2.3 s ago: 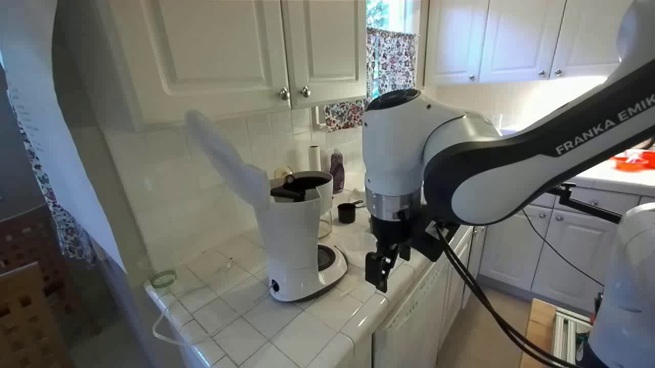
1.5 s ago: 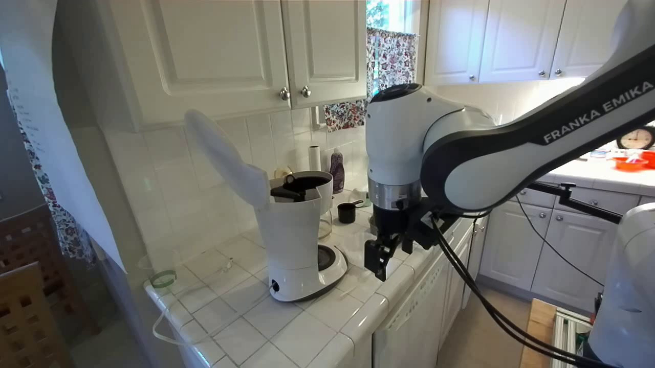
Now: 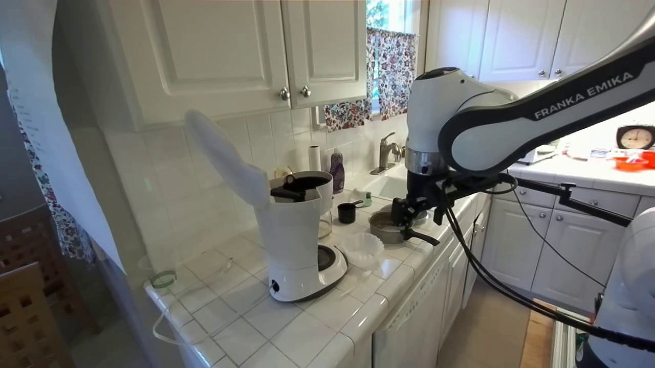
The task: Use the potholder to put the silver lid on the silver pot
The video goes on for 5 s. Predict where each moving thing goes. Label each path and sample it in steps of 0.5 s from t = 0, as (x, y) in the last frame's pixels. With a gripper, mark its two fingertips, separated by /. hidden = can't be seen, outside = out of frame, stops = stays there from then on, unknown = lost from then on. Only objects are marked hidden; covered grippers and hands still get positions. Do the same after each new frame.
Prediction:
gripper: (435, 222)/(405, 234) (447, 209)/(415, 214) (456, 195)/(426, 199) (464, 185)/(436, 191) (465, 184)/(437, 190) (464, 176)/(438, 183) (465, 173)/(441, 177) (463, 171)/(441, 174) (457, 168)/(436, 173) (449, 171)/(429, 176) (448, 171)/(429, 176)

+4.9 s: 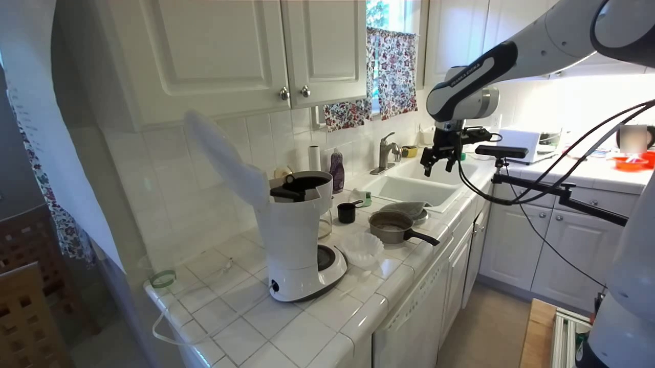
gripper: (448, 171)/(428, 176) (448, 168)/(429, 174) (441, 170)/(425, 178) (431, 174)/(418, 182) (422, 180)/(410, 187) (418, 186)/(407, 193) (415, 192)/(405, 199) (413, 197)/(403, 204) (413, 199)/(403, 206) stops

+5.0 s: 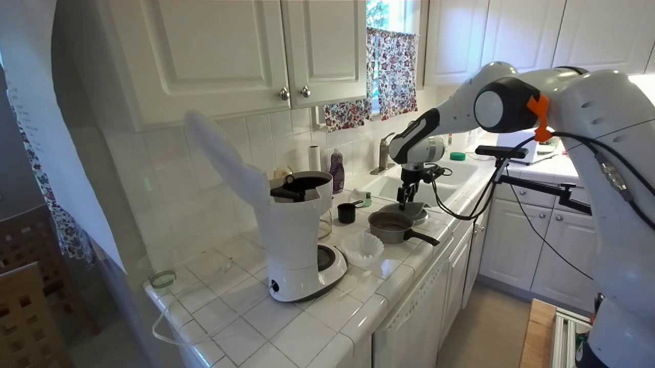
grey potholder: (403, 211) (404, 211) (405, 210) (404, 203) (402, 195) (401, 187) (395, 187) (388, 194) (386, 199) (385, 206) (384, 212)
silver lid: (408, 216) (408, 216) (409, 216) (409, 209) (408, 201) (407, 193) (401, 193) (394, 201) (392, 207) (391, 214) (390, 220)
gripper: (410, 203)/(403, 209) (410, 205)/(404, 210) (409, 206)/(406, 208) (409, 204)/(406, 206) (409, 193)/(406, 196) (408, 183)/(405, 186) (401, 183)/(399, 186) (394, 190)/(391, 193) (392, 194)/(390, 197) (391, 202)/(389, 205) (389, 207)/(387, 211)

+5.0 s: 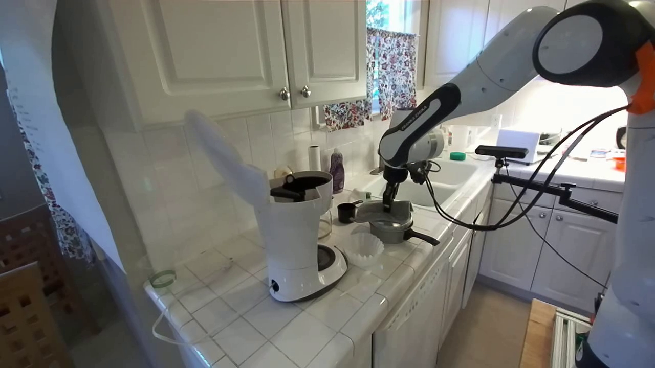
gripper: (389, 207)/(387, 211) (389, 204)/(387, 208) (390, 204)/(387, 207) (390, 204)/(388, 208) (391, 206)/(389, 210) (392, 207)/(390, 211) (392, 208)/(390, 212) (393, 208)/(390, 212) (395, 209)/(392, 213) (398, 203)/(391, 213) (401, 202)/(393, 212)

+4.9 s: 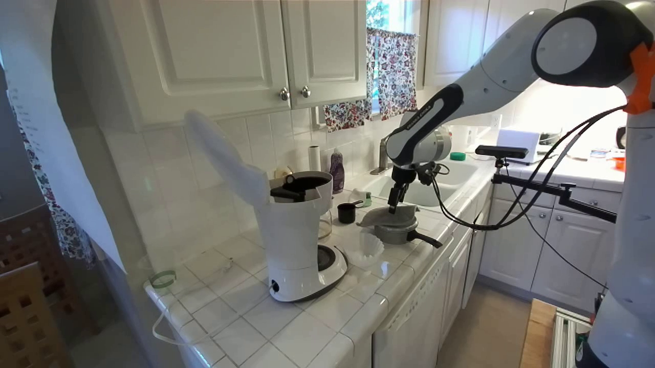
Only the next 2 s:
gripper: (400, 202)/(392, 212) (404, 198)/(395, 207) (408, 190)/(397, 198) (412, 183)/(400, 192) (413, 178)/(401, 186)

